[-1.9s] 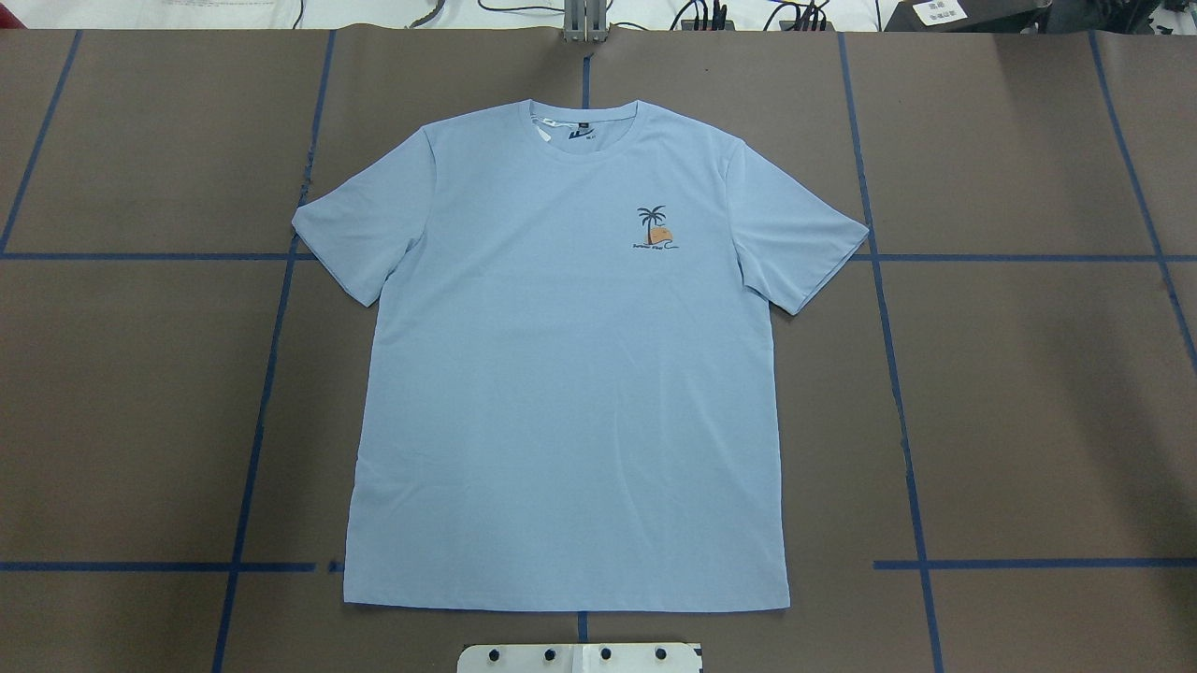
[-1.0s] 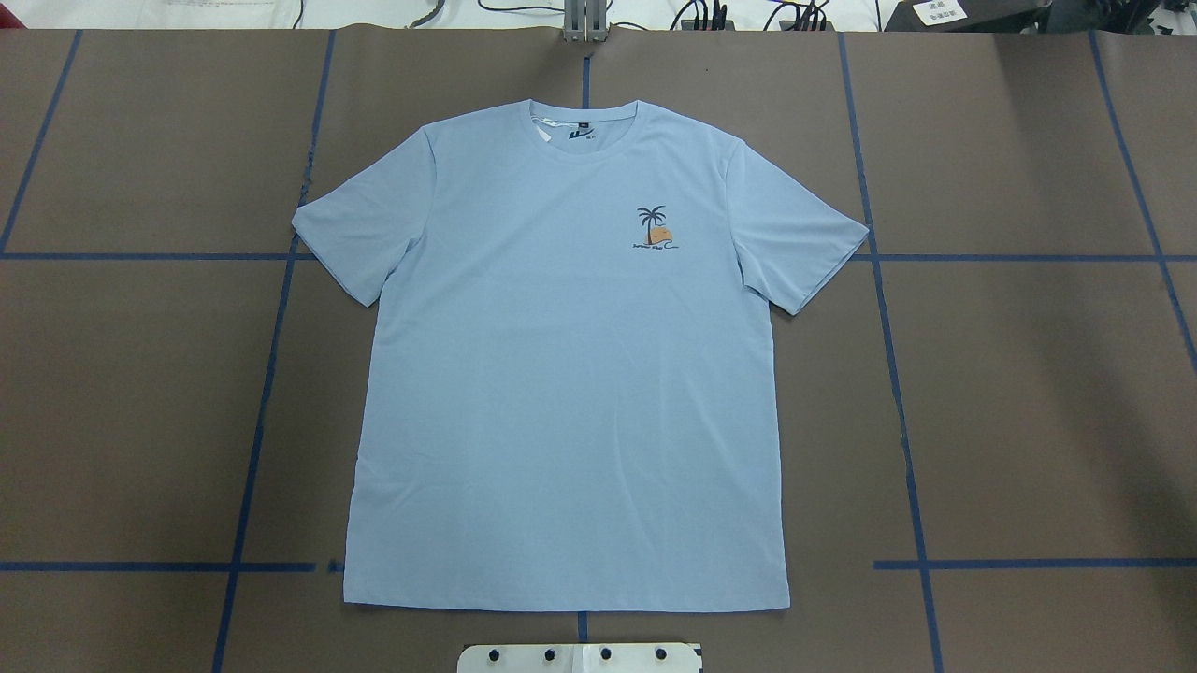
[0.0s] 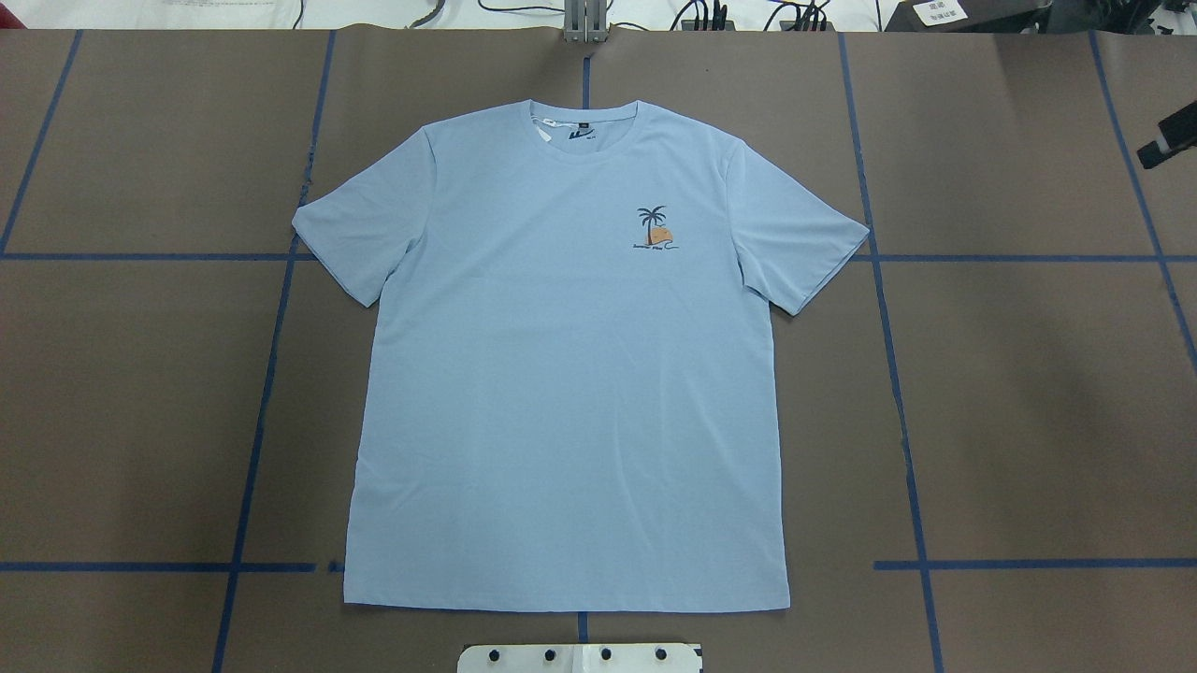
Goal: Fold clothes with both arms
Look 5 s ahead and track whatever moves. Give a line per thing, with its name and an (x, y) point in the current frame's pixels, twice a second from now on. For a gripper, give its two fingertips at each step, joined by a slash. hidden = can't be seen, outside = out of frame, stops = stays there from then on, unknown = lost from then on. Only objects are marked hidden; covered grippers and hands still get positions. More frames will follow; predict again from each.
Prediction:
robot's right gripper: (1147, 162)/outside (1040, 115)/(1111, 108) (1013, 106)/(1083, 99) (966, 111)/(1034, 108) (944, 131)/(1013, 128) (859, 157)/(917, 160) (832, 205)/(878, 206) (840, 223)/(881, 224) (847, 228)/(875, 229) (851, 232)/(863, 232) (827, 221)/(828, 221)

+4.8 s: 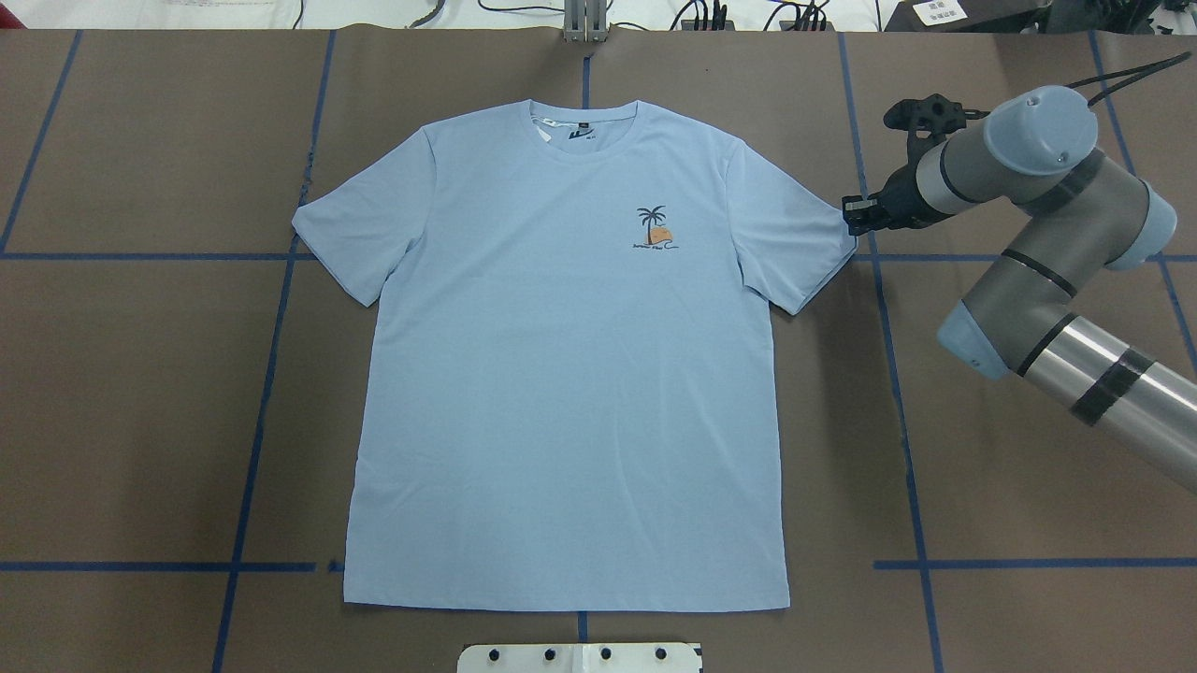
robot's left gripper: outside outside outside outside outside outside (1, 149)/(72, 160) (120, 172)/(181, 171) (227, 198)/(271, 188) (275, 210)/(307, 201) (286, 218)/(318, 210)
robot's right gripper: (849, 229)/(849, 229) (774, 223)/(774, 223) (684, 224)/(685, 224) (665, 212)/(665, 212) (646, 202)/(655, 203) (639, 148)/(697, 152) (791, 78)/(862, 73) (877, 75)/(947, 68) stops

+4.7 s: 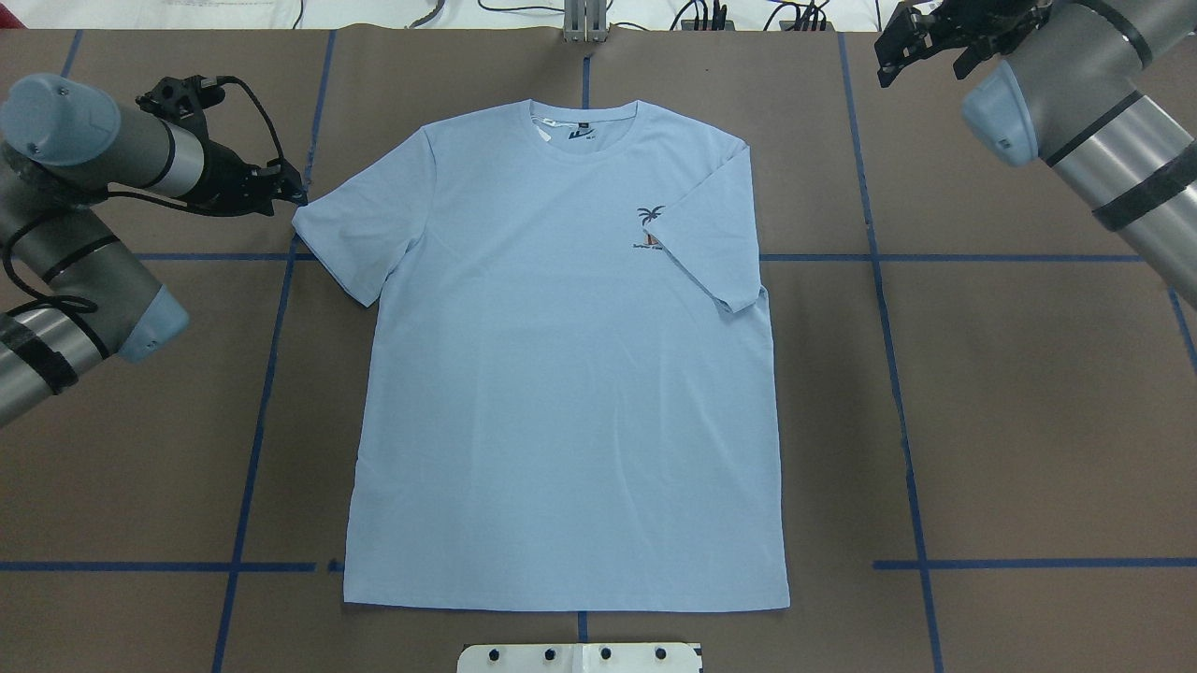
robot's left gripper: (278, 211)/(310, 202) (290, 223)/(321, 215) (303, 224)/(314, 221) (332, 211)/(333, 211) (421, 218)/(421, 217) (472, 226)/(473, 226) (462, 230)/(484, 224) (407, 262)/(468, 246) (349, 367)/(413, 356) (342, 488)/(408, 473) (343, 558)/(400, 546)
robot's right gripper: (882, 82)/(951, 74) (882, 82)/(951, 75) (882, 83)/(951, 75) (880, 83)/(949, 76) (880, 85)/(949, 78) (876, 89)/(946, 81) (860, 109)/(928, 103) (819, 201)/(891, 204) (766, 361)/(843, 380) (745, 501)/(817, 525) (758, 532)/(827, 555)

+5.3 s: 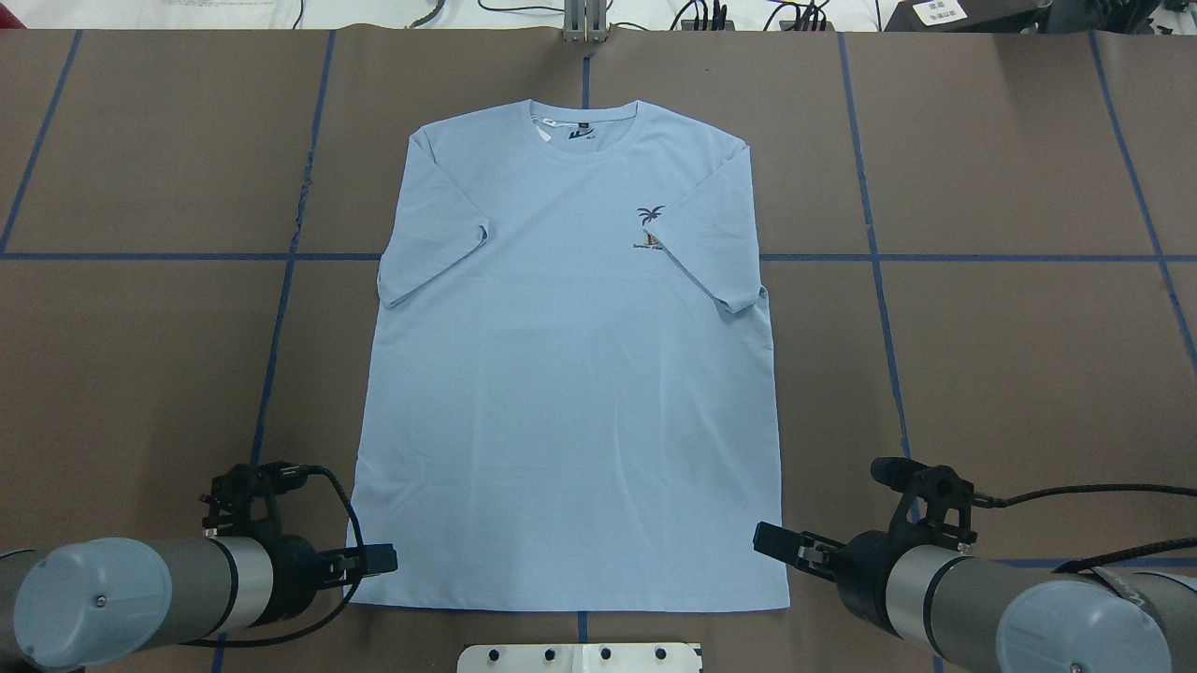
light blue T-shirt: (570, 363) (570, 363) (570, 363) (572, 363) (574, 363) (575, 363) (576, 363) (576, 363) (576, 365) (576, 403) (569, 439)
robot's left gripper: (340, 583)/(391, 573) (344, 598)/(388, 590) (351, 596)/(380, 591) (369, 592)/(370, 592) (378, 593)/(379, 593) (381, 593)/(382, 593) (384, 593)/(385, 593) (385, 593)/(387, 592) (387, 593)/(388, 592) (374, 638)/(375, 637) (314, 640)/(315, 640)
robot's right gripper: (758, 534)/(827, 556) (758, 534)/(827, 556) (758, 537)/(827, 558) (760, 554)/(826, 577) (773, 589)/(825, 618) (758, 598)/(799, 624) (764, 590)/(800, 613) (772, 587)/(798, 604) (783, 595)/(784, 595) (803, 600)/(804, 601) (863, 576)/(864, 576)

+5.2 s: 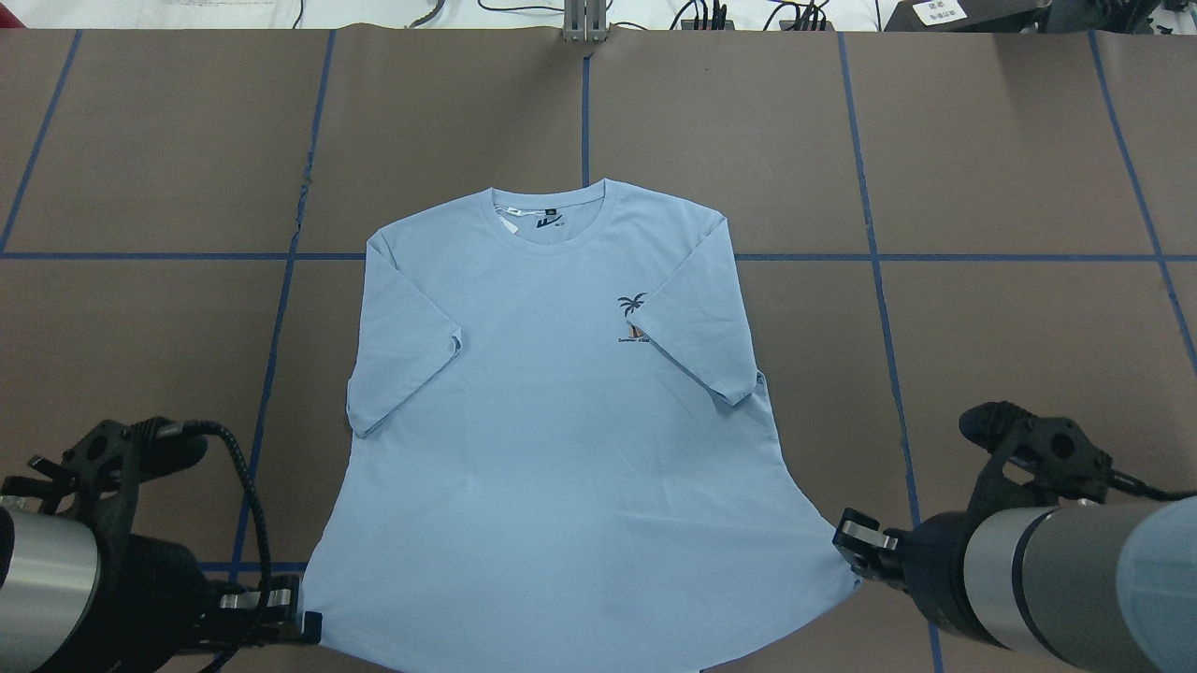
light blue T-shirt: (567, 454) (556, 346) (548, 327) stops
robot's left gripper: (321, 568)/(323, 567) (313, 353)/(314, 353) (319, 276)/(321, 276) (342, 245)/(343, 245) (350, 236)/(351, 236) (360, 230)/(361, 230) (361, 229)/(362, 229) (345, 225)/(379, 226) (303, 306)/(372, 305) (317, 381)/(370, 378) (341, 421)/(381, 420)
robot's right gripper: (842, 518)/(843, 519) (804, 353)/(805, 353) (754, 257)/(755, 257) (723, 226)/(723, 226) (737, 209)/(737, 209) (746, 213)/(747, 213) (742, 212)/(743, 212) (724, 191)/(767, 204) (714, 183)/(782, 200) stops

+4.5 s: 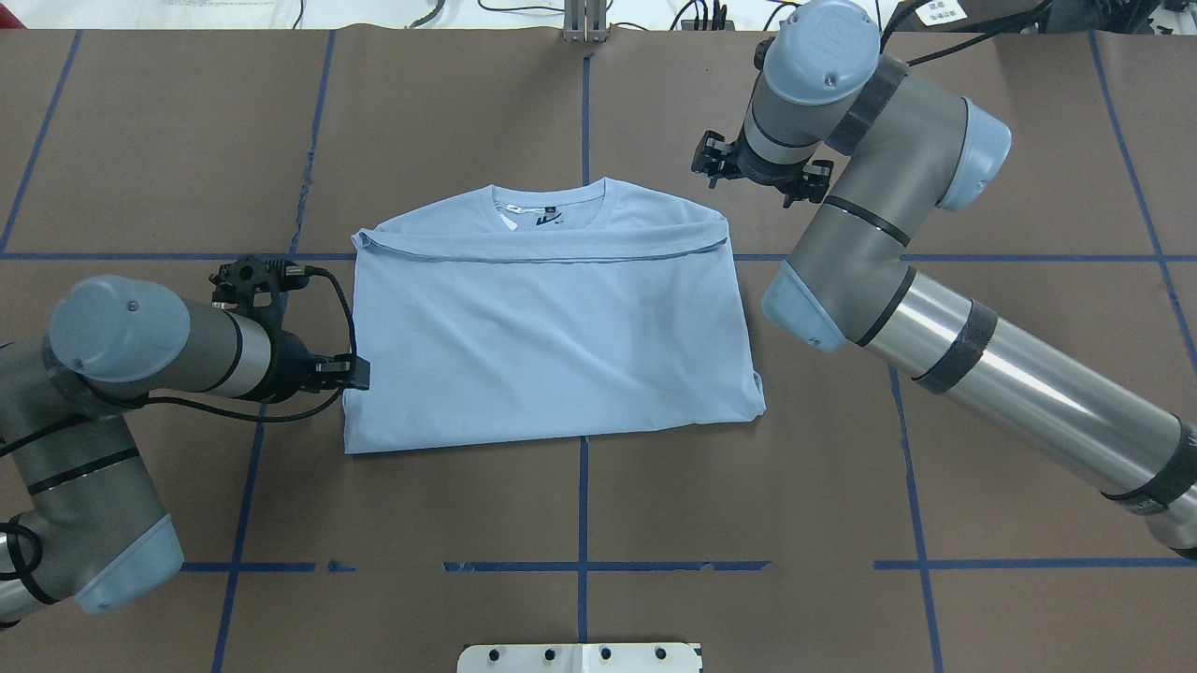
light blue T-shirt: (550, 318) (550, 318) (550, 318) (548, 318) (530, 315) (490, 291) (446, 258) (428, 241) stops
robot's left gripper: (318, 382)/(370, 379) (341, 422)/(381, 421) (349, 438)/(381, 437) (352, 442)/(357, 442) (306, 391)/(307, 391) (255, 242)/(255, 242) (265, 128)/(266, 128) (243, 102)/(266, 109) (215, 107)/(275, 126) stops
robot's right gripper: (714, 183)/(782, 201) (713, 184)/(781, 201) (714, 185)/(781, 202) (713, 184)/(780, 201) (711, 183)/(779, 200) (707, 181)/(776, 199) (707, 178)/(776, 196) (684, 190)/(753, 209) (601, 231)/(664, 251) (563, 278)/(605, 289) (566, 297)/(598, 304)

